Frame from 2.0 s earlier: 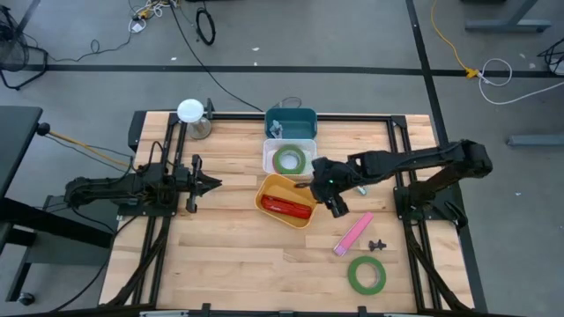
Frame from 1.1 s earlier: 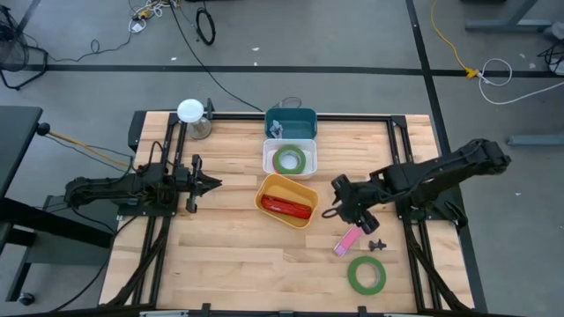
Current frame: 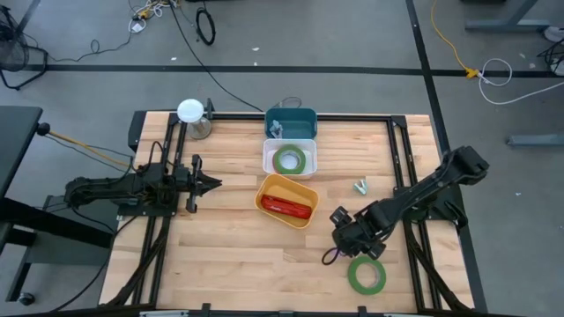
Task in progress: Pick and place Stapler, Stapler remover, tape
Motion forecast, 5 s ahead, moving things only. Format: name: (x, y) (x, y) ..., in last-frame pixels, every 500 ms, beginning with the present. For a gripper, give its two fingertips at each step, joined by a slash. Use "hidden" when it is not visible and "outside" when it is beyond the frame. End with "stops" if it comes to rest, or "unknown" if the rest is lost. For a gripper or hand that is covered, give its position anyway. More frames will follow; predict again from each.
pink stapler: (353, 234) (353, 234) (352, 234) (346, 232) (331, 224) (302, 202) (291, 187) (295, 189) stops
robot's right gripper: (355, 244)/(342, 232) (361, 237)/(348, 226) (358, 235)/(350, 228) (358, 235)/(352, 230) (335, 230)/(330, 222) (306, 205)/(305, 196) (291, 192)/(291, 184) (297, 196)/(298, 188) (300, 200)/(301, 192) (299, 202)/(301, 191) (294, 210)/(296, 196)

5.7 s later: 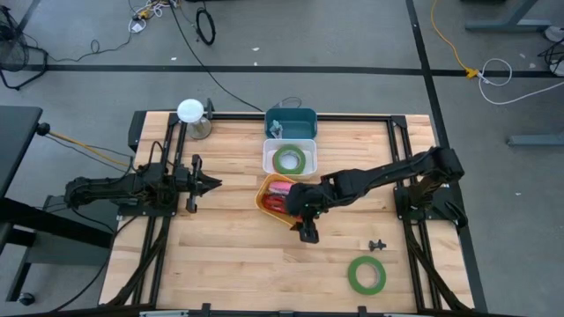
robot's right gripper: (291, 230)/(290, 217) (292, 238)/(291, 228) (295, 238)/(295, 237) (301, 234)/(301, 234) (301, 229)/(301, 229) (306, 220)/(306, 220) (308, 222)/(308, 222) (301, 236)/(301, 236) (309, 233)/(309, 233) (312, 239)/(312, 239) (317, 250)/(316, 249)

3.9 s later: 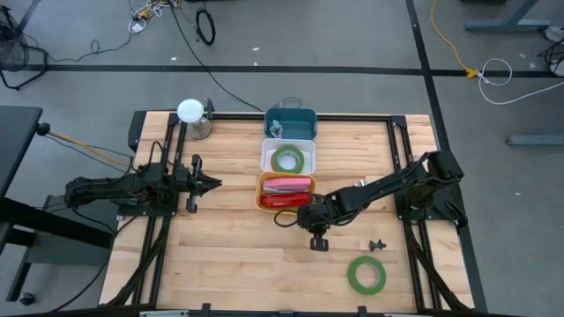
green tape roll: (367, 275) (367, 275) (367, 275) (367, 275) (367, 275) (367, 275) (367, 275) (367, 274) (361, 274) (335, 257) (308, 204)
robot's right gripper: (307, 230)/(307, 230) (310, 236)/(310, 236) (315, 247)/(315, 246) (332, 254)/(331, 249) (352, 269)/(345, 256) (366, 272)/(356, 259) (364, 271)/(356, 258) (362, 266)/(356, 255) (356, 261)/(354, 256) (332, 247)/(330, 241) (309, 190)/(310, 185)

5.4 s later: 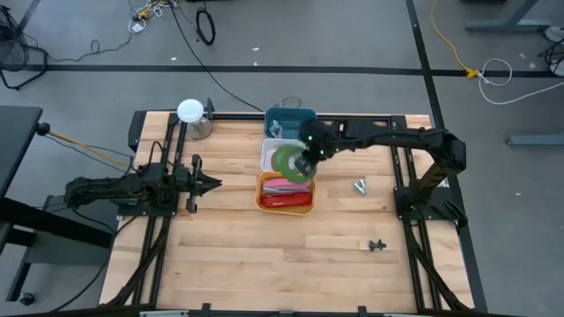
green tape roll: (298, 166) (293, 145) (288, 141) (285, 153) (288, 158) stops
robot's right gripper: (304, 160)/(307, 156) (297, 139)/(300, 136) (291, 131)/(294, 128) (289, 146)/(292, 143) (293, 152)/(297, 147) (290, 153)/(297, 143) (309, 156)/(316, 147) (339, 179)/(348, 171) (357, 188)/(366, 180) (354, 191)/(369, 182) (353, 191)/(368, 183)

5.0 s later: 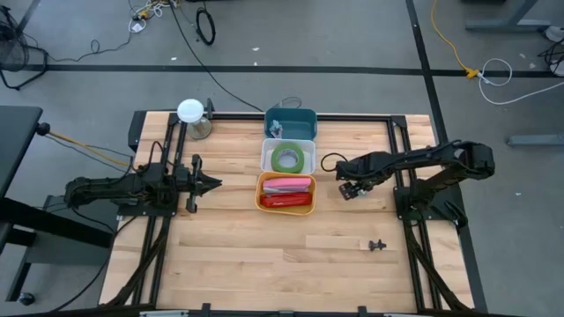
light blue staple remover: (360, 187) (360, 187) (360, 187) (359, 186) (355, 182) hidden hidden (306, 132) hidden hidden hidden
robot's right gripper: (353, 191)/(368, 183) (352, 190)/(365, 183) (351, 189)/(360, 184) (352, 188)/(359, 184) (340, 182)/(346, 178) (324, 165)/(329, 161) (304, 137)/(307, 132) (300, 132)/(303, 126) (299, 109)/(303, 104) (298, 115)/(301, 110) (295, 126)/(298, 121)

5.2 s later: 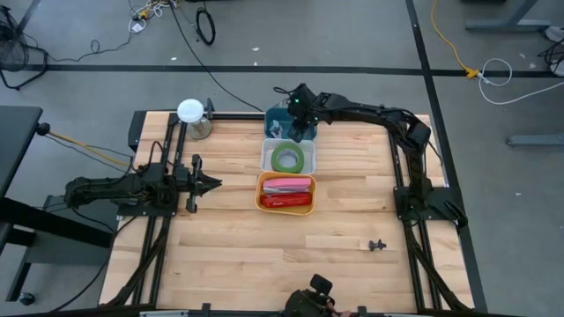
robot's right gripper: (294, 125)/(297, 121) (292, 127)/(298, 119) (298, 128)/(304, 116) (306, 152)/(311, 139) (328, 183)/(331, 170) (345, 204)/(347, 190) (356, 215)/(358, 201) (367, 227)/(368, 213) (376, 241)/(375, 226) (383, 244)/(382, 229) (385, 250)/(383, 235)

